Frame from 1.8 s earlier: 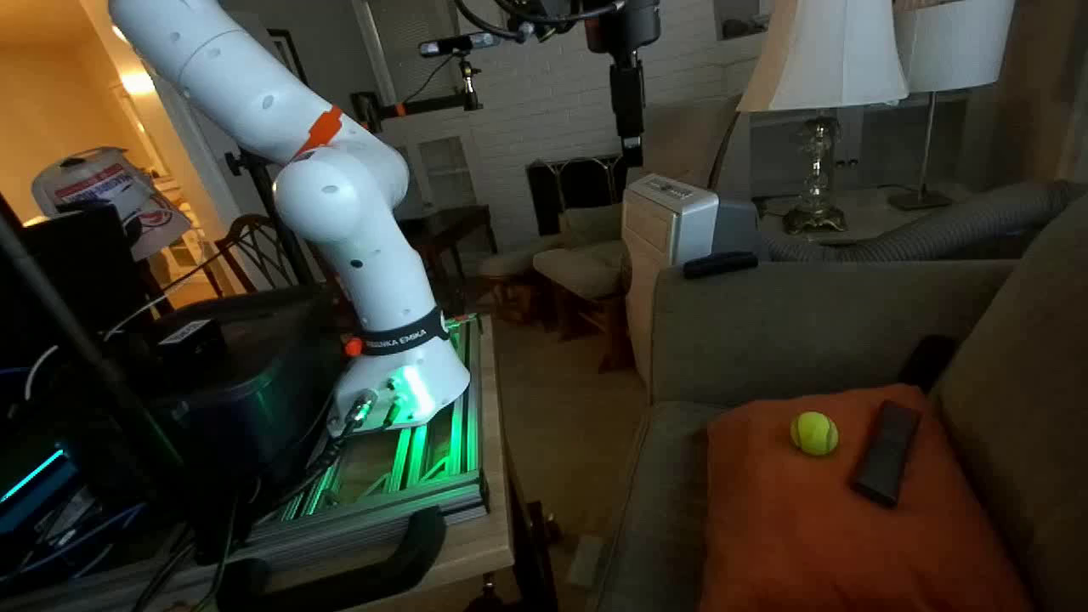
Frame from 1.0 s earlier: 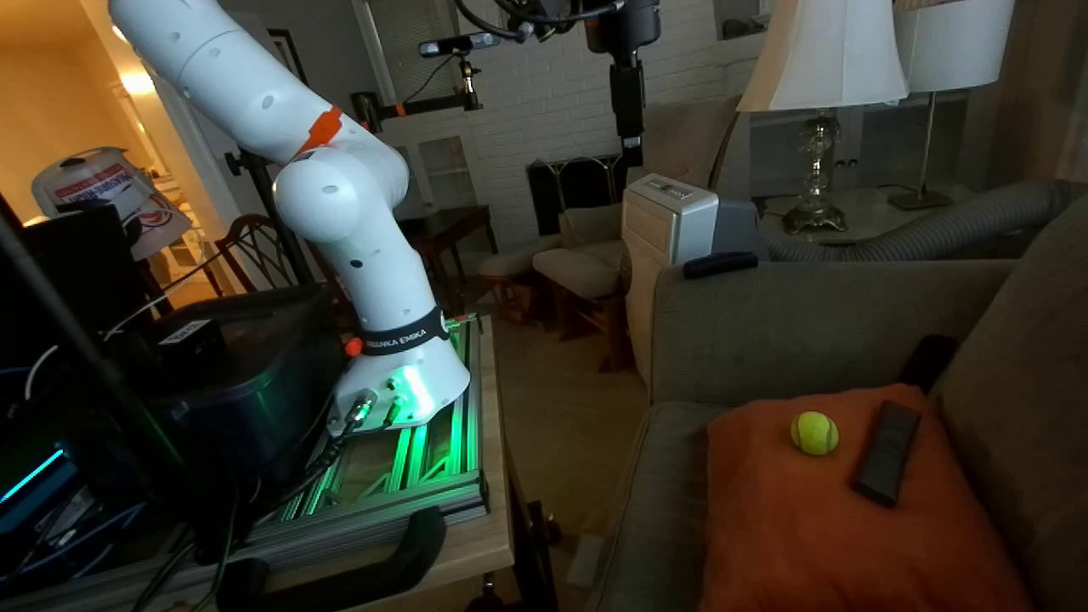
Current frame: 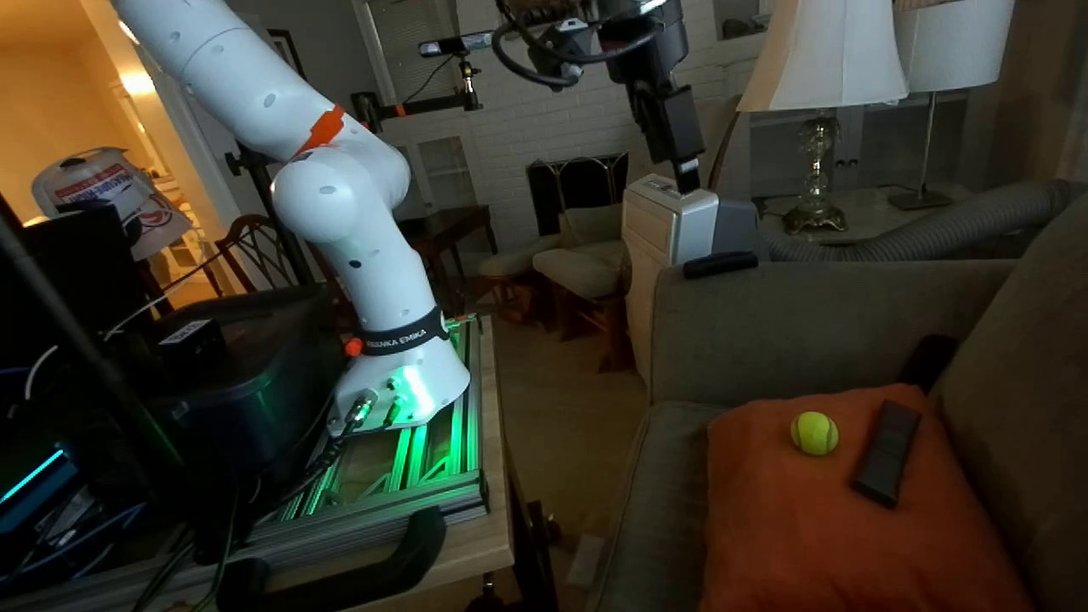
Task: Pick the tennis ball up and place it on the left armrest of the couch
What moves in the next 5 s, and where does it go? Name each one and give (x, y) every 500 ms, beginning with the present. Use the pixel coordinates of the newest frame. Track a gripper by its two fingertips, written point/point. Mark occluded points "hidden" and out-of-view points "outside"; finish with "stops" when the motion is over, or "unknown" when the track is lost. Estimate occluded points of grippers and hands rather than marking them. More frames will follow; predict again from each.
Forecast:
gripper: (689, 189)/(662, 163) (757, 265)/(716, 240) (796, 318)/(754, 294) (814, 325)/(772, 300) (814, 320)/(772, 296) (823, 330)/(783, 306) (833, 365)/(794, 340) (835, 428)/(800, 397) (838, 449)/(805, 417) (856, 441)/(821, 410) (849, 432)/(814, 403)

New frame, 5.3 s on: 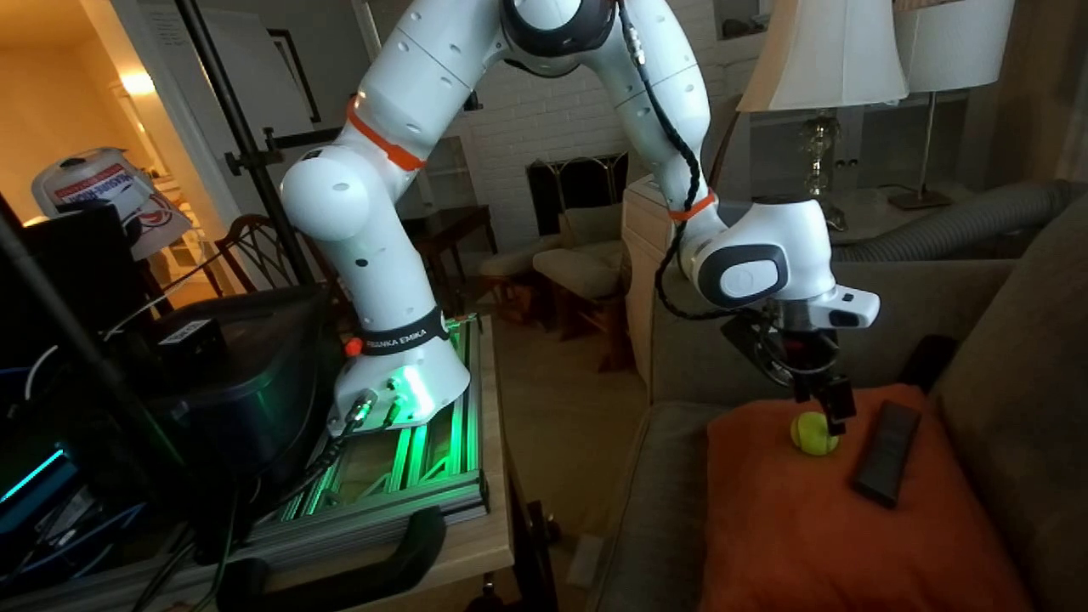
yellow tennis ball: (814, 433) (814, 433) (814, 433) (814, 433) (814, 433) (814, 433) (814, 434) (815, 436) (842, 373) (874, 288) (873, 258)
gripper: (837, 432)/(804, 402) (819, 444)/(787, 413) (808, 446)/(778, 414) (811, 456)/(781, 423) (828, 455)/(796, 423) (835, 449)/(803, 418) (839, 454)/(807, 422) (833, 455)/(810, 431) (848, 428)/(824, 407) (898, 277)/(870, 263) (898, 267)/(870, 253)

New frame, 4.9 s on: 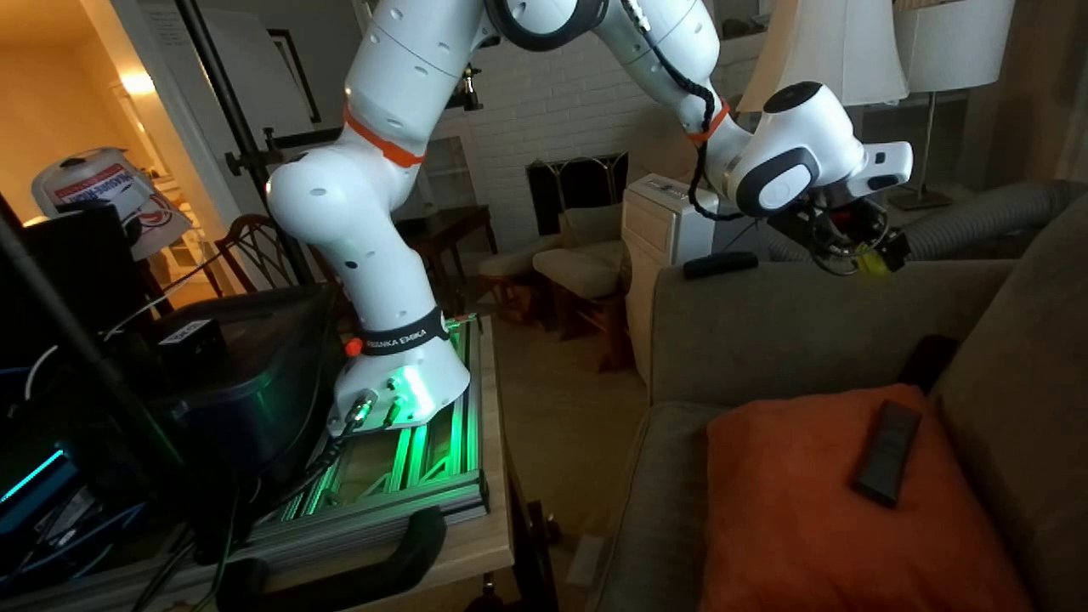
yellow tennis ball: (874, 258) (872, 258) (845, 252) (837, 242) (841, 247) (839, 248) stops
gripper: (898, 266)/(870, 252) (896, 266)/(868, 252) (861, 259)/(835, 245) (845, 252)/(817, 241) (832, 250)/(804, 240) (830, 255)/(801, 248) (831, 258)/(802, 253) (836, 258)/(806, 254) (845, 258)/(814, 255) (852, 260)/(820, 256) (854, 262)/(822, 257)

